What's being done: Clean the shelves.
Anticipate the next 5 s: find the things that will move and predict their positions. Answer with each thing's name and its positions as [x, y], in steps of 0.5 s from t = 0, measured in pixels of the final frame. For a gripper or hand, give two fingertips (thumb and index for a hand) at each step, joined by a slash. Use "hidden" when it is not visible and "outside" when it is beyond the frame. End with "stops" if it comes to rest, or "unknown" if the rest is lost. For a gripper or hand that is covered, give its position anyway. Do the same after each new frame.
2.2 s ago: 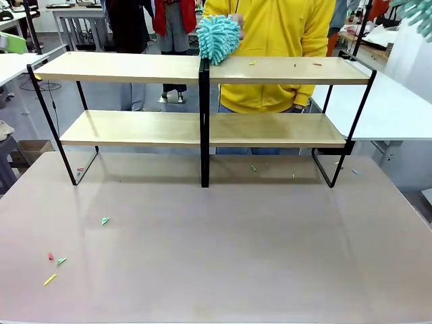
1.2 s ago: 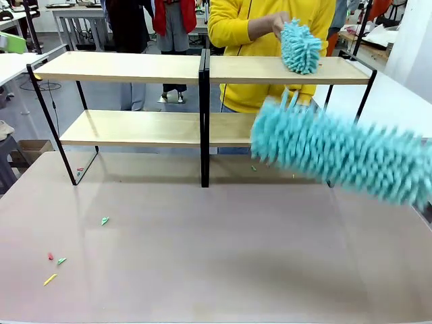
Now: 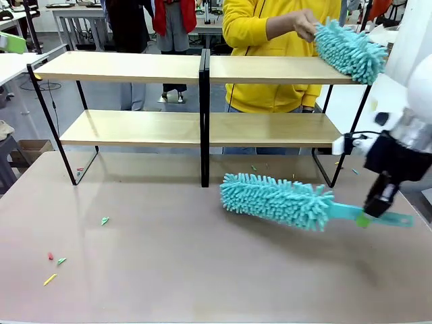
turquoise microfiber duster: [311, 206] [296, 196] [285, 192] [279, 188] [294, 184] [313, 182] [334, 184] [356, 191] [386, 195] [396, 185] [392, 164]
turquoise microfiber duster: [342, 47] [324, 20] hidden hidden hidden [185, 145] [190, 143] [191, 143] [193, 142] stops
yellow paper scrap: [374, 105] [327, 177] hidden hidden hidden hidden hidden hidden hidden hidden hidden
thin yellow paper scrap: [293, 176] hidden hidden [293, 176] hidden hidden hidden hidden [358, 206] stops
hand on the left: [317, 24]/[315, 33] [291, 23]/[286, 31] [243, 71]/[239, 78] [196, 120]/[193, 127] [184, 125]/[180, 132] [185, 125]/[181, 132] [189, 122]/[185, 130] [191, 121]/[187, 129] [195, 118]/[191, 127] stops
hand on the right: outside outside outside [276, 142]/[278, 150] [272, 143]/[275, 151] [269, 140]/[271, 148] [259, 123]/[261, 132] [262, 121]/[264, 131] [268, 120]/[270, 129] outside outside
robot's right gripper: [363, 223]/[362, 225] [351, 220]/[350, 222] [312, 217]/[309, 218] [306, 218]/[302, 218] [309, 211]/[305, 210] [328, 210]/[323, 209] [349, 211]/[344, 209] [378, 219]/[373, 216] [429, 235]/[423, 232] outside outside

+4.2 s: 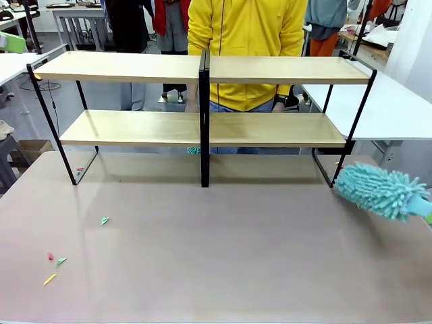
turquoise microfiber duster: [398, 197] [394, 176] [390, 156] [393, 128] [394, 122] [395, 115] hidden hidden hidden hidden hidden
turquoise microfiber duster: [194, 142] [195, 142] [196, 142] [202, 142] [207, 142] [212, 142] stops
robot's left gripper: [23, 47]/outside [23, 47]/outside [23, 47]/outside [23, 47]/outside [23, 48]/outside [23, 48]/outside [23, 47]/outside [23, 47]/outside [23, 47]/outside [23, 47]/outside [49, 78]/[27, 68]

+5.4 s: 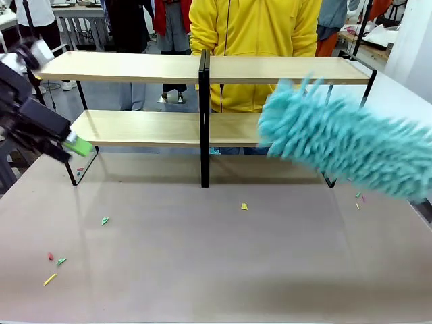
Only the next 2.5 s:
turquoise microfiber duster: [385, 154] [346, 180] [311, 203] [293, 220] [295, 229] [296, 230]
robot's left gripper: [87, 151]/[70, 157] [92, 146]/[102, 178] [88, 206]/[93, 230] [91, 202]/[98, 227] stops
robot's right gripper: outside [418, 211]/[423, 215] [365, 211]/[368, 213] [349, 215]/[354, 222] [363, 184]/[367, 193] [386, 178]/[404, 189]

